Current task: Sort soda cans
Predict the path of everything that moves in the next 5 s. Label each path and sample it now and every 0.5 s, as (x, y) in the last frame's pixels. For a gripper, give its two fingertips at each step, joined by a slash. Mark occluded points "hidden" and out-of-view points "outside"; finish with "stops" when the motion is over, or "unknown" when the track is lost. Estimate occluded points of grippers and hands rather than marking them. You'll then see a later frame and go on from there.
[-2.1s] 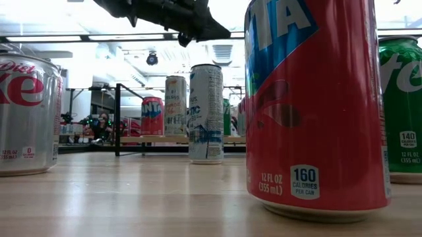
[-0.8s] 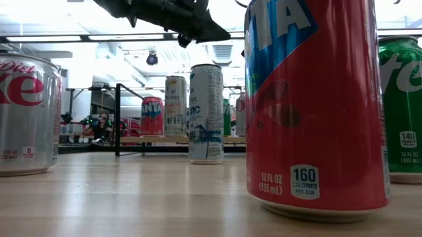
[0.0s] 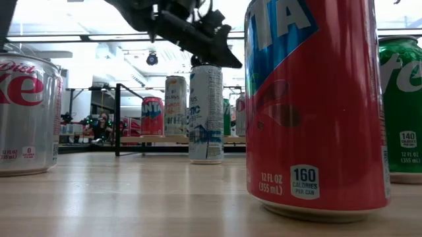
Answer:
robot's left gripper: (241, 67)/(241, 67) (236, 88)/(236, 88) (237, 93)/(237, 93) (240, 93)/(240, 93) (239, 93)/(239, 93) (239, 93)/(239, 93) (240, 94)/(240, 94) (239, 94)/(239, 94) stops
robot's right gripper: (255, 67)/(256, 67) (260, 73)/(260, 73) (258, 72)/(258, 73) (256, 76)/(256, 76) (253, 81)/(253, 81) (256, 90)/(256, 90) (252, 85)/(252, 85) (253, 94)/(253, 94) stops

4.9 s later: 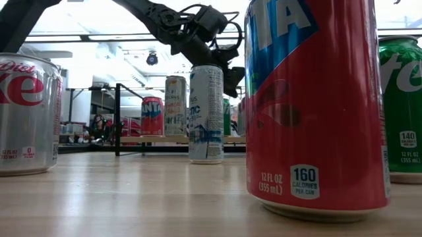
robot's left gripper: (236, 96)/(236, 96) (240, 82)/(240, 82) (233, 49)/(233, 49) (222, 39)/(222, 39) stops
robot's right gripper: (253, 92)/(253, 92) (259, 87)/(259, 87) (261, 93)/(261, 93) (256, 92)/(256, 92) (257, 96)/(257, 96) (252, 94)/(252, 94) (252, 93)/(252, 93) (257, 96)/(257, 96) (259, 98)/(260, 98) (251, 91)/(251, 91) (254, 94)/(255, 94)

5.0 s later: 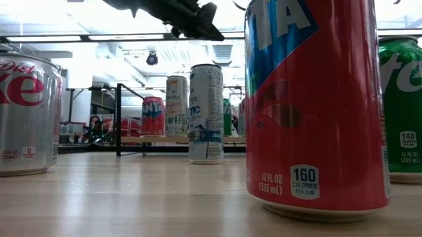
white and blue Celsius Arctic Vibe can: (206, 114) (206, 114) (206, 114) (206, 114) (206, 114) (206, 114) (206, 114) (206, 114) (206, 114) (207, 112) (215, 79)
robot's left gripper: (223, 38)/(223, 38) (222, 39)/(222, 39) (223, 17)/(223, 17) outside (209, 6)/(209, 6) (202, 17)/(202, 12) (204, 52)/(208, 42) (210, 69)/(214, 61) (213, 80)/(219, 79) (214, 75)/(220, 73) (219, 37)/(228, 34)
robot's right gripper: (255, 94)/(255, 94) (253, 93)/(253, 93) (249, 61)/(249, 61) (260, 55)/(260, 56) (271, 36)/(271, 36) (299, 36)/(299, 36) (306, 32)/(306, 33) (303, 33)/(303, 34) (301, 34)/(301, 34) (301, 41)/(301, 41) (302, 41)/(302, 41)

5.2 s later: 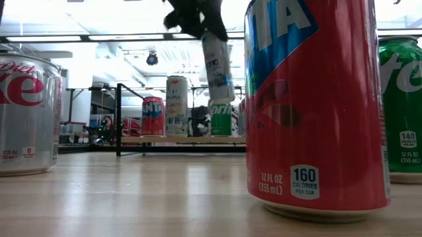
white and blue Celsius Arctic Vibe can: (218, 66) (213, 79) (211, 88) (210, 97) (209, 101) (208, 102) (206, 105) (206, 105) (206, 105) (204, 105) (199, 105)
robot's left gripper: (213, 42)/(225, 39) (205, 56)/(218, 54) (206, 67)/(219, 67) (206, 75)/(219, 75) (204, 76)/(218, 78) (203, 77)/(218, 78) (202, 75)/(218, 77) (202, 61)/(217, 64) (191, 36)/(196, 38) (164, 12)/(166, 11) (149, 7)/(150, 7)
robot's right gripper: (301, 41)/(301, 41) (301, 42)/(301, 42) (299, 43)/(299, 43) (299, 43)/(299, 43) (298, 43)/(298, 43) (297, 44)/(297, 44) (297, 43)/(297, 44) (276, 38)/(276, 38) (236, 67)/(236, 67) (221, 86)/(221, 86) (210, 88)/(210, 88)

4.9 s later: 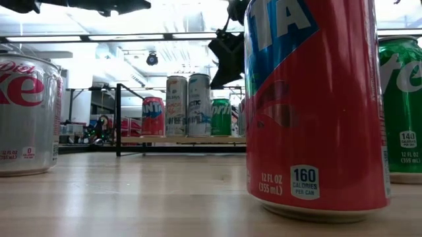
robot's left gripper: (151, 6)/(151, 6) (147, 20)/(147, 21) (148, 25)/(148, 25) stops
robot's right gripper: (212, 88)/(212, 88) (216, 75)/(216, 75) (199, 67)/(199, 67) (199, 77)/(199, 77) (203, 77)/(203, 77) (197, 69)/(197, 69) (196, 69)/(196, 69) (199, 77)/(199, 77) (196, 68)/(196, 68) (200, 77)/(200, 77) (198, 68)/(199, 68)

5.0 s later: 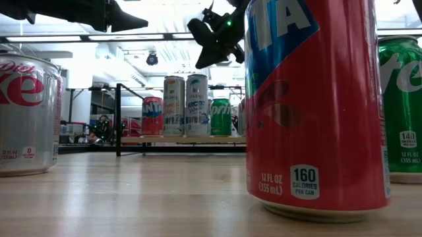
green Sprite can: (398, 109) (398, 109) (398, 109) (398, 109) (398, 109) (398, 109) (396, 109) (388, 108) (380, 106) (343, 87) (298, 63)
robot's left gripper: (149, 25)/(149, 25) (152, 16)/(152, 15) outside outside outside outside outside outside outside outside (234, 26)/(237, 14)
robot's right gripper: (198, 68)/(199, 68) (226, 35)/(226, 35) (291, 14)/(291, 14) (350, 5)/(350, 5) (371, 5)/(358, 17) (405, 2)/(351, 44) (415, 22)/(367, 58) outside/(374, 84) (386, 83)/(356, 93) (330, 50)/(314, 56) (277, 19)/(263, 19)

